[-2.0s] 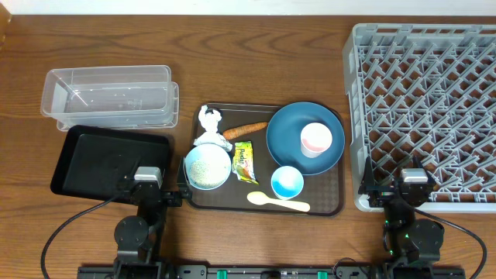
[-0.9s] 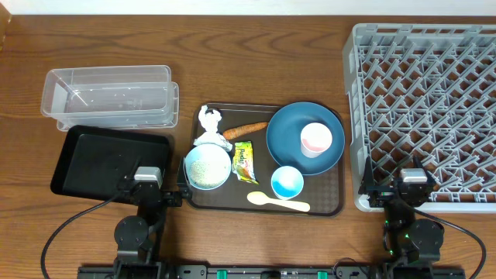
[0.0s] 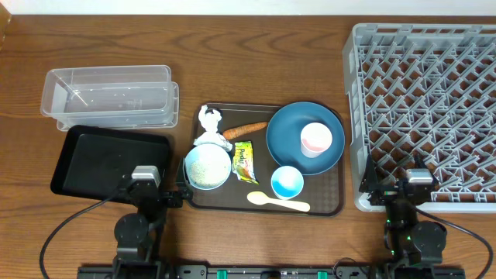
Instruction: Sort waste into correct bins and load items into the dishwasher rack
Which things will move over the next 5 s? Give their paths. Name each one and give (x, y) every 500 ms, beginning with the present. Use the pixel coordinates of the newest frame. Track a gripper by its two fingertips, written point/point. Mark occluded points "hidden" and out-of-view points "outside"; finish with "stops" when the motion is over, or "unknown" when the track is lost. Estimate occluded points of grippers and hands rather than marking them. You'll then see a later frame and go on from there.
crumpled white tissue: (209, 119) (209, 119) (209, 119) (209, 119) hidden hidden hidden hidden (134, 107) stops
left gripper: (137, 158)/(183, 157) (133, 147)/(182, 147) (164, 125)/(192, 136) (194, 102)/(202, 125) (207, 97)/(207, 122) (208, 104)/(209, 125) (209, 111)/(211, 129) (167, 104)/(167, 115) (167, 103)/(165, 116) (208, 118)/(205, 136) (216, 132)/(212, 145)
right gripper: (369, 154)/(418, 153) (377, 126)/(426, 124) (366, 118)/(411, 116) (355, 110)/(396, 107) (351, 107)/(390, 104) stops

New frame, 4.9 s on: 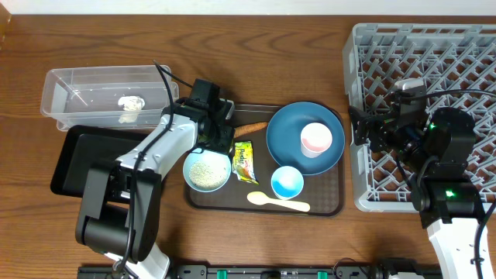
crumpled white tissue: hidden (216, 133) (182, 116) (150, 102) stops
orange carrot: (244, 130) (245, 128) (245, 129) (244, 131) (244, 131) (245, 132) hidden hidden (121, 145) (105, 165) (97, 174)
left gripper: (215, 133)/(211, 147) (218, 130)/(214, 138) (181, 106)/(179, 117) (163, 86)/(162, 104) (220, 104)/(212, 124) (240, 121)/(233, 137) (242, 125)/(235, 137) (201, 125)/(195, 134) (126, 139)/(119, 148) (105, 157)/(96, 165) (101, 146)/(92, 161)

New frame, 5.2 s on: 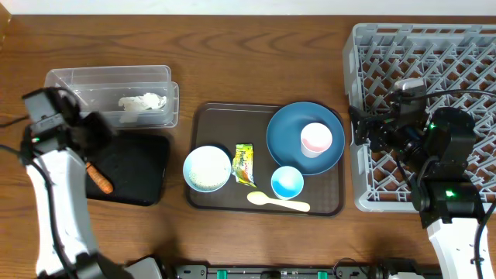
yellow snack wrapper: (243, 165) (243, 165) (243, 165) (243, 165) (244, 164) (241, 154) (190, 118) (143, 93) (147, 88) stops
left gripper: (107, 129)/(98, 151) (215, 119)/(209, 141) (244, 144)/(224, 144) (254, 155)/(233, 153) (253, 159)/(234, 156) (244, 152)/(237, 152) (194, 115)/(187, 117) (147, 91)/(141, 100) (162, 96)/(154, 114) (205, 137)/(191, 143) (232, 164)/(215, 164)

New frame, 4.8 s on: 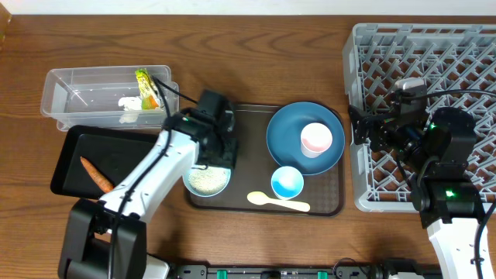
light blue bowl: (206, 174) (206, 174) (205, 165) (184, 159) (164, 153) (150, 149) (138, 145) (130, 141) (125, 135) (121, 138) (118, 139)
white rice: (206, 178) (206, 178) (205, 170) (184, 164) (163, 157) (146, 154) (133, 155) (127, 161) (127, 167) stops
left gripper: (230, 161)/(212, 160) (234, 168)/(218, 168) (229, 167)/(222, 167) (208, 161)/(201, 161) (188, 155)/(181, 156) (165, 143)/(159, 146) (144, 135)/(139, 140) (128, 131)/(124, 136) (119, 126)/(114, 132) (113, 129)/(108, 135) (111, 130)/(106, 136)

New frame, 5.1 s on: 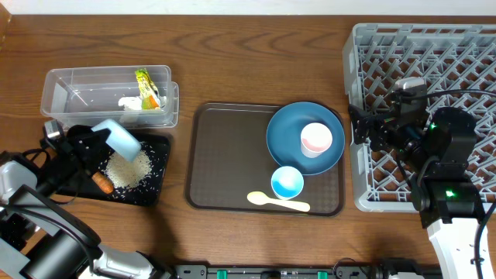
light blue bowl: (117, 139) (116, 138) (128, 136) (161, 133) (203, 136) (217, 141) (221, 140) stops
pink cup: (315, 139) (315, 139) (315, 139) (315, 139) (315, 139) (315, 139) (315, 139) (315, 140) (311, 135) (295, 108) (279, 87)
left gripper: (111, 130)/(106, 136) (109, 129)/(105, 135) (122, 127)/(118, 133) (169, 126)/(164, 132) (221, 134)/(215, 138) (241, 143)/(228, 146) (270, 135)/(255, 144) (300, 128)/(285, 143) (310, 134)/(298, 144) (288, 101)/(278, 110) (267, 83)/(262, 90)
right gripper: (350, 105)/(389, 103) (350, 105)/(389, 103) (350, 104)/(389, 102) (350, 104)/(389, 102) (351, 104)/(391, 102) (358, 105)/(398, 102) (365, 105)/(406, 103) (370, 105)/(412, 103) (371, 106)/(413, 103) (372, 107)/(414, 104) (336, 115)/(364, 94)

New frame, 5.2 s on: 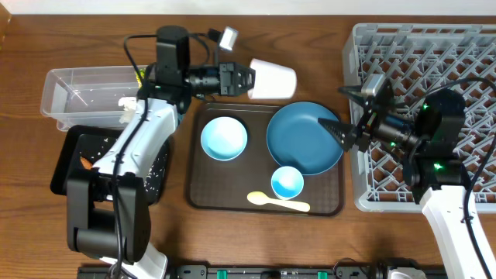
pink cup: (272, 80) (310, 109) (317, 112) (323, 112) (325, 108) (326, 103) (354, 95) (401, 86) (429, 81) hidden hidden
left gripper: (258, 77)/(257, 83) (295, 100)/(293, 106) (304, 104)/(301, 110) (310, 103)/(307, 109) (307, 99)/(305, 104) (303, 94)/(301, 98) (281, 94)/(279, 98) (247, 98)/(245, 102) (219, 98)/(217, 103) (206, 96)/(204, 101) (205, 97)/(203, 102)
right gripper: (318, 119)/(339, 89) (315, 133)/(332, 94) (312, 133)/(325, 95) (312, 133)/(325, 94) (312, 128)/(329, 92) (313, 122)/(334, 91) (340, 111)/(365, 89) (384, 98)/(413, 87) (411, 90)/(442, 85) outside outside

